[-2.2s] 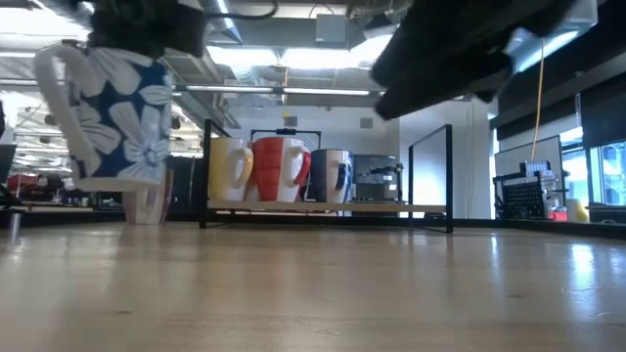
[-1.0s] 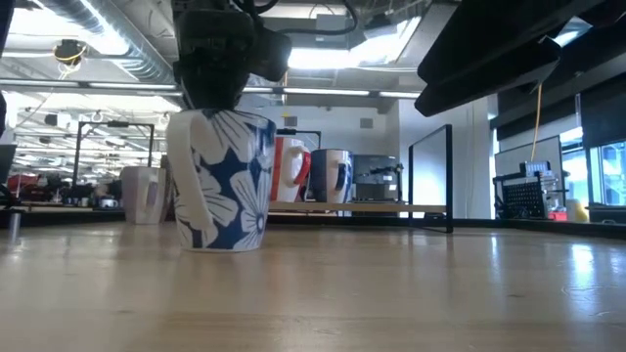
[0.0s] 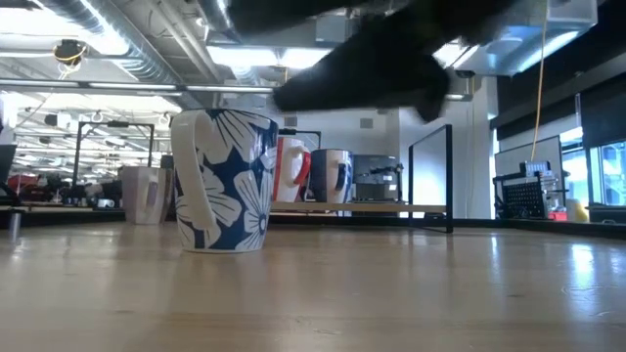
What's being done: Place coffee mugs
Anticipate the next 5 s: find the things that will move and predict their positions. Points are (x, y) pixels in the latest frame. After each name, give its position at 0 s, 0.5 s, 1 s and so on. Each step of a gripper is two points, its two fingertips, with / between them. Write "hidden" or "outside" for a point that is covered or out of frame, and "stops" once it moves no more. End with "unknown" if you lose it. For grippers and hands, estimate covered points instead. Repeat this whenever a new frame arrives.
blue mug with white flowers: (225, 180) (225, 180) (227, 180) (233, 181) (235, 182) (235, 182) (237, 180) (259, 172) (344, 142) (368, 140) (345, 156)
robot's left gripper: (192, 2)/outside (119, 6)/outside (132, 5)/outside (132, 5)/outside (132, 4)/outside outside outside outside outside outside outside
robot's right gripper: (234, 28)/(277, 102) (90, 59)/(167, 111) (76, 127)/(149, 153) (181, 153)/(234, 165) (209, 134)/(259, 154) (232, 150)/(263, 161) (245, 160)/(253, 163) (265, 144)/(272, 147) (363, 112)/(369, 113) (383, 120)/(386, 122) (354, 139)/(356, 140)

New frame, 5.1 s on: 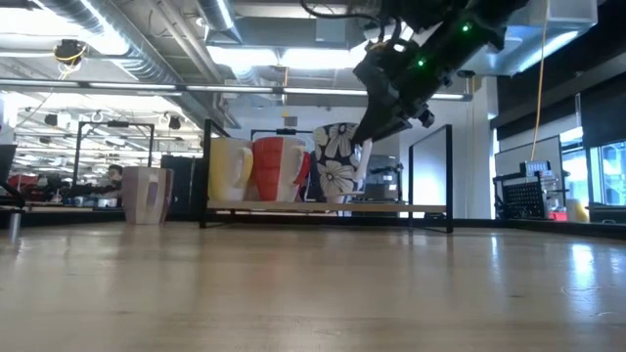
blue mug with white flowers: (340, 159) (336, 161) (332, 163) (330, 167) stops
robot's left gripper: outside outside outside outside outside outside (176, 35)/(175, 20) (162, 113)/(168, 111) (156, 155)/(166, 154) (156, 175)/(165, 175) (161, 181)/(163, 181)
robot's right gripper: (354, 142)/(357, 142) (349, 145)/(352, 145) (340, 151)/(342, 152) (338, 151)/(344, 152) (342, 134)/(354, 141) (368, 63)/(379, 86) outside/(443, 15) outside/(446, 14) outside/(444, 20) outside/(446, 22) outside/(452, 28)

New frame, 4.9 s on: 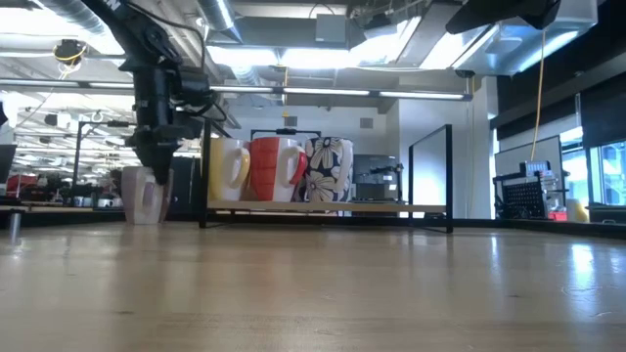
purple and white mug: (148, 195) (147, 186) (140, 160) (139, 144) (160, 117) (214, 115) (266, 157) (291, 181) (301, 184) stops
robot's left gripper: (160, 181)/(163, 181) (159, 172)/(160, 172) (150, 144)/(150, 144) (147, 127)/(147, 127) (168, 91)/(168, 90) (214, 76)/(214, 75) (288, 136)/(288, 135) (310, 154)/(312, 153) (308, 152)/(315, 144) (285, 28)/(287, 4) (207, 53)/(201, 34)
robot's right gripper: outside/(451, 27) outside/(453, 30) outside/(454, 32) outside/(462, 33) (452, 2)/(458, 46) outside/(498, 46) outside/(558, 8) outside/(559, 14) outside/(565, 19) outside/(547, 12) outside/(482, 44)

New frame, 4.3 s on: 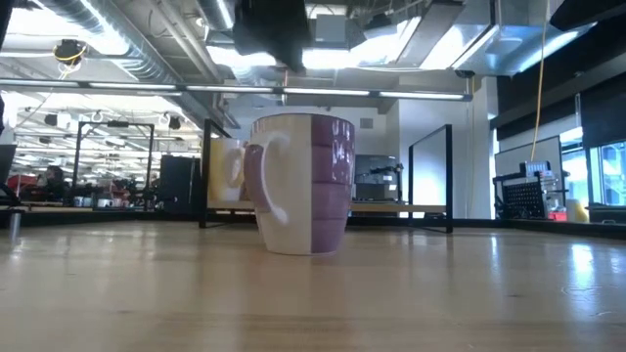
purple and white mug: (301, 184) (301, 184) (301, 184) (301, 184) (301, 184) (305, 184) (317, 183) (315, 183) stops
robot's left gripper: (304, 78)/(310, 59) (230, 33)/(225, 9) (193, 101)/(188, 86) (191, 144)/(187, 135) (232, 185)/(229, 179) (258, 177)/(255, 168) (236, 165)/(226, 150) (271, 173)/(268, 164) (231, 145)/(221, 129) (183, 108)/(172, 95) (182, 113)/(169, 102)
robot's right gripper: outside/(570, 18) outside/(505, 14) (430, 14)/(440, 91) (372, 71)/(394, 119) (361, 163)/(387, 184) (356, 189)/(382, 197) (382, 164)/(400, 171) (351, 152)/(375, 169) (373, 83)/(394, 124) (302, 113)/(351, 144) (298, 157)/(352, 175)

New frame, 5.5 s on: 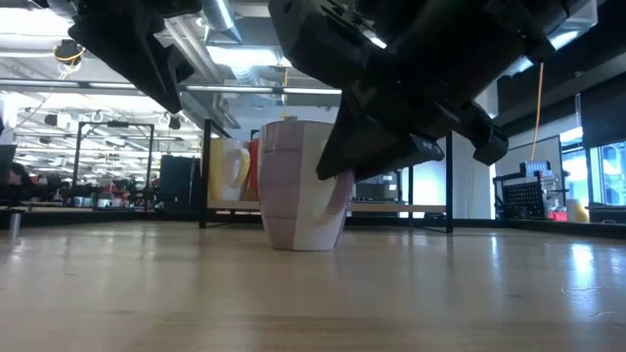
purple and white mug: (306, 185) (358, 129) (397, 90) (387, 117) (383, 138) (381, 156) (382, 168) (384, 175) stops
robot's left gripper: (183, 112)/(169, 102) (152, 37)/(134, 16) (152, 12)/outside (162, 19)/outside (168, 23)/(157, 5) stops
robot's right gripper: (323, 177)/(330, 179) (365, 126)/(371, 128) (412, 64)/(416, 66) (395, 106)/(399, 107) (388, 126)/(392, 126) (377, 149)/(381, 149) (378, 159)/(381, 160) (379, 167)/(382, 167) (374, 169)/(383, 170) (369, 163)/(388, 165) (370, 148)/(389, 148)

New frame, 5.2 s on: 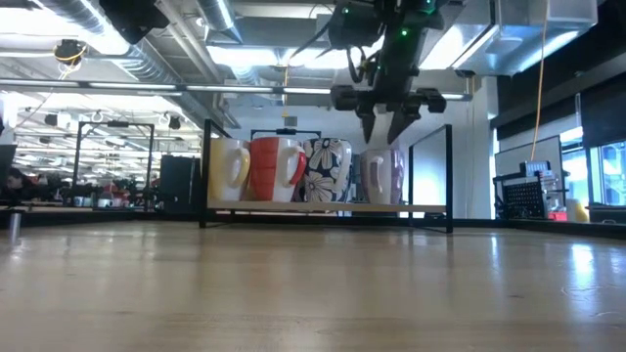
lavender faceted mug: hidden hidden hidden hidden hidden hidden hidden hidden (152, 87) (262, 176) (264, 179)
robot's left gripper: (168, 23)/(157, 5) (169, 24)/(158, 6) (171, 25)/(161, 8) (162, 20)/outside outside outside outside outside (216, 124)/(215, 123) (283, 190)/(283, 190) (278, 189)/(278, 187)
robot's right gripper: (367, 143)/(387, 143) (379, 155)/(398, 154) (380, 152)/(399, 150) (347, 95)/(367, 100) (262, 2)/(286, 36) outside/(278, 25) outside outside outside outside/(563, 17) outside/(576, 41)

